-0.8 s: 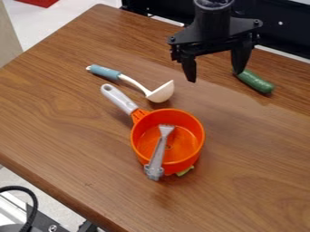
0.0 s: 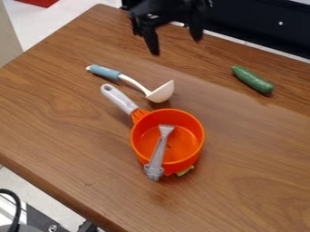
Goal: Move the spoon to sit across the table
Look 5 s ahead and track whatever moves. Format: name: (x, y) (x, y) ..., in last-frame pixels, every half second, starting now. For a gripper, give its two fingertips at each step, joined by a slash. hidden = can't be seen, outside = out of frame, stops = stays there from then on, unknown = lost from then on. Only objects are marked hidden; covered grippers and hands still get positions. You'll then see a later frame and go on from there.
white ladle with blue handle: (133, 83) (133, 83) (133, 83) (133, 83) (132, 83) (131, 80) (118, 71) (102, 61) (86, 51) (78, 67) (69, 84)
black robot gripper: (155, 54)/(197, 41) (131, 64)/(167, 49) (107, 74)/(137, 56) (99, 85)/(124, 66) (104, 84)/(118, 73) (108, 80)/(115, 74) (94, 76)/(98, 69) (77, 72)/(77, 64) (60, 68)/(56, 59) (54, 87)/(50, 78) (49, 105)/(44, 97)

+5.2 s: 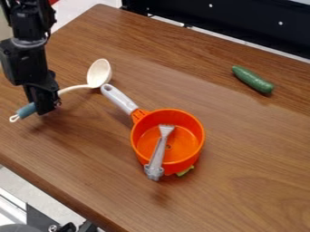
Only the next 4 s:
white ladle with blue handle: (66, 90) (72, 94) (75, 96) stops
black robot gripper: (47, 113)/(41, 105) (55, 118)/(48, 110) (62, 122)/(46, 105) (63, 112)/(42, 90) (85, 94)/(73, 73) (113, 76)/(113, 57) (177, 75)/(191, 55) (223, 78)/(246, 57) (238, 79)/(264, 60)

